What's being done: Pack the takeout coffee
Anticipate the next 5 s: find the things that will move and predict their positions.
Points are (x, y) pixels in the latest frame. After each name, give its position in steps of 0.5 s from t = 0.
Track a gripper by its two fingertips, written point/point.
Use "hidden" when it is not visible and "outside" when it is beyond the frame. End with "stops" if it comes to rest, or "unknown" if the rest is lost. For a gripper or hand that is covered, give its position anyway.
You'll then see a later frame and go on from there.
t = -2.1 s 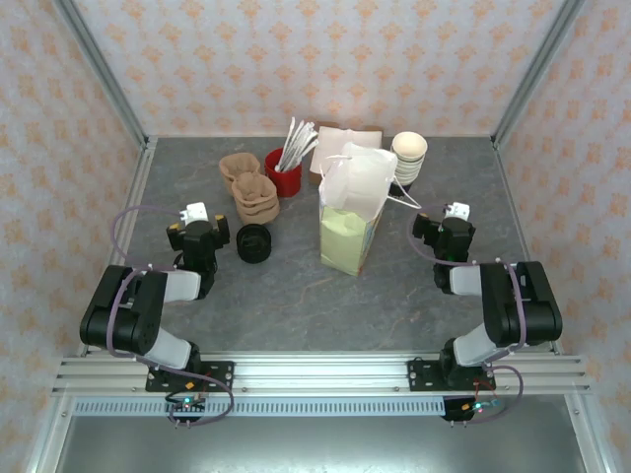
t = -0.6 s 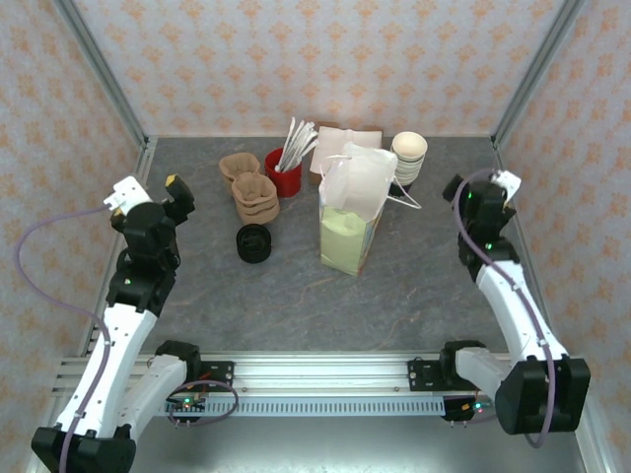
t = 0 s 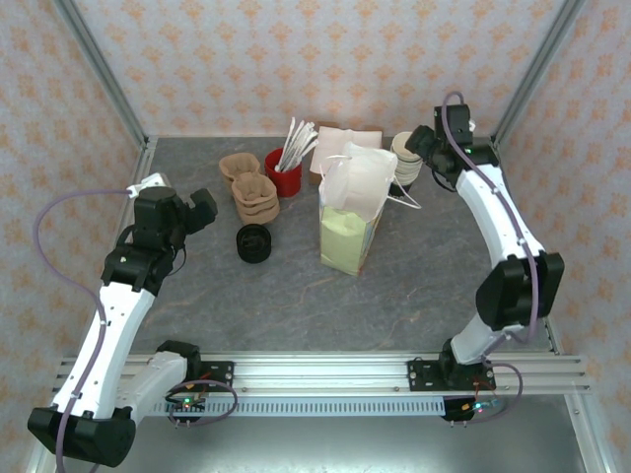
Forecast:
green paper cup: (406, 155) (406, 155) (406, 155) (405, 153) (407, 144) (427, 141) (443, 200) (414, 281) (373, 304) (345, 300) (332, 289)
robot's left gripper: (166, 215)/(202, 197) (170, 217)/(206, 200) (167, 217)/(203, 200) (165, 217)/(201, 200) (165, 218)/(202, 200) (162, 213)/(201, 198) (187, 227)/(223, 215) (210, 257)/(240, 247) (225, 252)/(250, 245) (228, 245)/(245, 241) (232, 242)/(243, 239)
robot's right gripper: (418, 142)/(443, 159) (418, 146)/(437, 157) (420, 146)/(430, 152) (421, 150)/(425, 152) (426, 147)/(426, 147) (444, 124)/(444, 124) (489, 204)/(489, 204) (433, 290)/(433, 290) (394, 301)/(394, 301) (362, 290)/(362, 290) (354, 282)/(354, 282)

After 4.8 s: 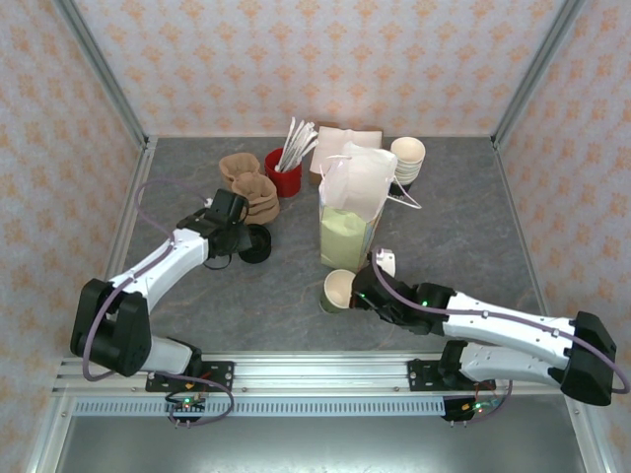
green paper cup: (337, 292) (327, 286) (323, 286) stops
black plastic lid: (253, 240) (253, 240) (253, 240) (254, 240) (255, 240) (254, 233) (269, 231) (273, 241) stops
robot's left gripper: (230, 242)/(243, 239) (234, 241)/(243, 239) (234, 240)/(243, 238) (236, 241)/(243, 239) (237, 240)/(242, 239) (236, 236)/(240, 235) (249, 231)/(253, 230) (254, 239)/(258, 240) stops
robot's right gripper: (358, 284)/(358, 284) (346, 277)/(346, 277) (343, 279)/(343, 279) (335, 277)/(340, 277) (326, 270)/(341, 271) (319, 257)/(335, 259) (302, 245)/(320, 246) (292, 242)/(312, 240) (287, 243)/(303, 241) (290, 242)/(294, 241) (292, 241)/(294, 241)

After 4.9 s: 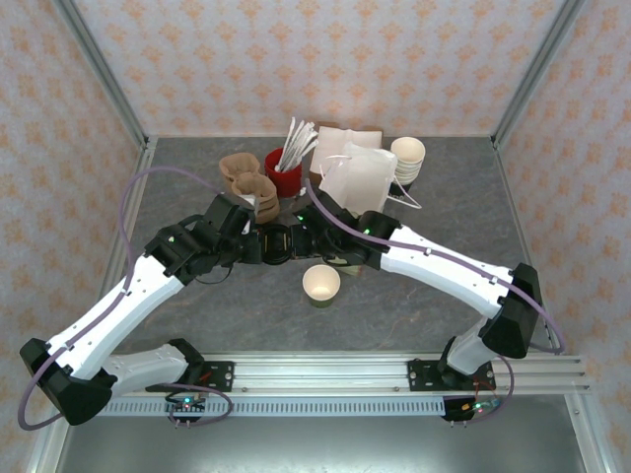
black plastic lid: (274, 243) (286, 246) (302, 251) (314, 259) (312, 265) (312, 268) (312, 270) (312, 271) (315, 267) (319, 260) (309, 265)
robot's left gripper: (256, 242)/(261, 242) (244, 232)/(266, 237) (261, 235)/(274, 251) (288, 241)/(294, 262) (297, 259)/(295, 282) (300, 262)/(296, 285) (302, 266)/(299, 281) (299, 272)/(298, 276) (304, 267)/(304, 270) (312, 260)/(312, 261) (299, 266)/(300, 266)
robot's right gripper: (291, 241)/(293, 241) (296, 243)/(297, 243) (320, 251)/(321, 251) (329, 260)/(329, 260) (325, 267)/(325, 267) (323, 271)/(323, 271) (323, 272)/(323, 272) (323, 271)/(323, 271) (339, 254)/(351, 254) (371, 260)/(382, 260) (357, 276)/(364, 278)

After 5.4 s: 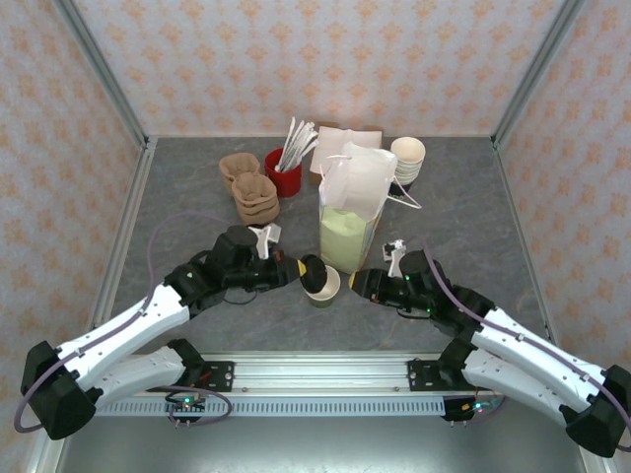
black plastic lid: (313, 273) (317, 279) (321, 280) stops
robot's left gripper: (303, 270)/(303, 270) (306, 276)/(308, 274) (305, 277)/(310, 274) (304, 282)/(310, 279) (299, 285)/(313, 279) (302, 280)/(319, 274) (304, 286)/(322, 281) stops
robot's right gripper: (351, 280)/(357, 282) (345, 278)/(356, 283) (340, 277)/(352, 283) (335, 275)/(348, 281) (335, 275)/(348, 281) (335, 277)/(349, 282) (335, 281)/(349, 286) stops

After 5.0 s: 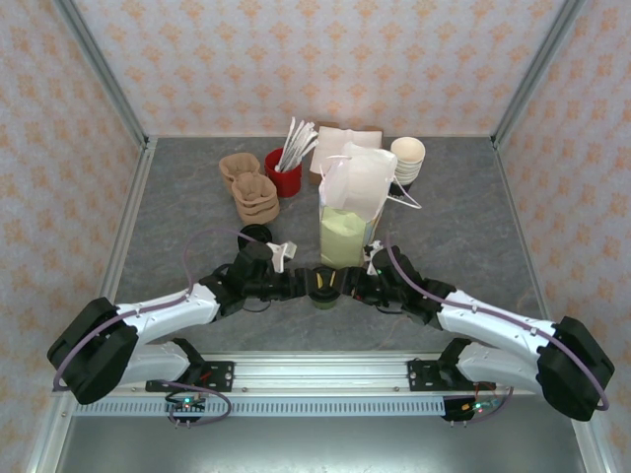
green paper cup: (324, 288) (324, 288) (324, 288) (324, 288) (324, 288) (320, 287) (305, 283) (293, 280) stops
black plastic lid: (324, 283) (324, 283) (324, 283) (324, 283) (324, 283) (319, 282) (304, 278) (292, 274) stops
robot's left gripper: (308, 287)/(321, 283) (308, 287)/(322, 283) (306, 287)/(325, 283) (301, 280)/(322, 278) (293, 264)/(316, 266) (276, 260)/(299, 260) (268, 255)/(291, 254) (239, 244)/(263, 238) (221, 212)/(238, 201) (230, 196)/(238, 189) (239, 191)/(241, 189)
robot's right gripper: (333, 281)/(345, 285) (335, 281)/(346, 286) (335, 280)/(348, 285) (335, 280)/(351, 287) (339, 278)/(356, 284) (329, 284)/(345, 290) (304, 280)/(319, 285) (296, 276)/(311, 280) (303, 270)/(320, 274) (320, 262)/(337, 265) (330, 264)/(347, 266)

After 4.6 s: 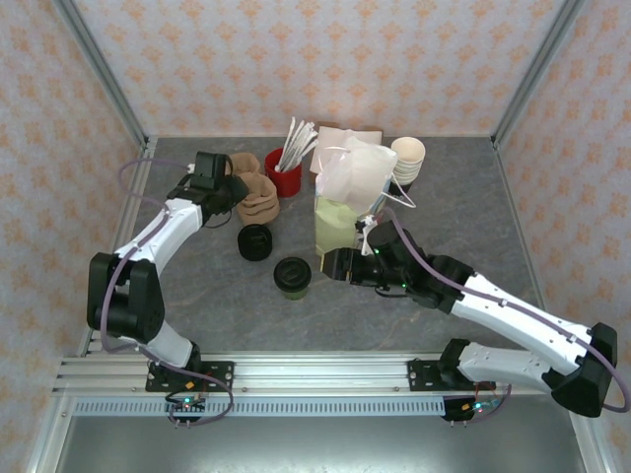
brown pulp cup carrier: (247, 180) (246, 169) (256, 163) (283, 163) (296, 168) (306, 173) (315, 178) (327, 212) (333, 233) stops
robot's left gripper: (233, 195)/(241, 188) (240, 187)/(241, 187) (228, 145)/(229, 145) (255, 174)/(256, 174) (263, 200)/(263, 200) (268, 202)/(269, 202) (253, 182)/(269, 191) (288, 193)/(301, 222) (319, 217)/(324, 246) (329, 224)/(331, 246) (327, 224)/(329, 244)
robot's right gripper: (323, 263)/(340, 265) (332, 263)/(348, 265) (345, 240)/(361, 241) (331, 219)/(343, 217) (320, 213)/(328, 207) (316, 211)/(319, 209) (335, 207)/(335, 207) (351, 240)/(351, 240) (352, 251)/(352, 251) stops

